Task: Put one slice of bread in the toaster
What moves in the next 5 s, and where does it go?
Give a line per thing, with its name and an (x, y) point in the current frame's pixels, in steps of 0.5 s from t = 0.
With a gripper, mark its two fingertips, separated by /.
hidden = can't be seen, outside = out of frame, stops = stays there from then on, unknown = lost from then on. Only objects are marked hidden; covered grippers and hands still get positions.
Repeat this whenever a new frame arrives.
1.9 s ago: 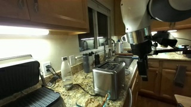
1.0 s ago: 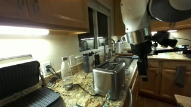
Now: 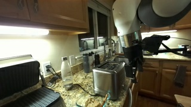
gripper: (140, 72)/(134, 82) (136, 75)/(124, 84) (133, 79)/(118, 86) (123, 91)/(105, 95) (122, 97)/(104, 101) (119, 97)/(101, 99) (113, 95)/(97, 96) (114, 98)/(98, 99) (115, 100)/(100, 101) (111, 102)/(103, 103) (103, 98)/(101, 98)

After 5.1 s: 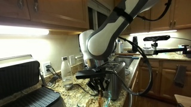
slice of bread: (101, 99) (98, 96) (97, 89) (99, 80) (103, 70) (107, 62) (110, 59) (110, 60) (106, 60) (105, 61) (105, 62)
gripper: (102, 97)/(100, 97) (100, 92)/(98, 92) (99, 85)/(97, 85) (100, 76)/(98, 76) (104, 66)/(102, 66) (108, 57)/(106, 58) (111, 56)/(109, 56) (113, 56)/(111, 56) (108, 58)/(107, 58) (106, 59)/(104, 59) (106, 60)/(105, 60)

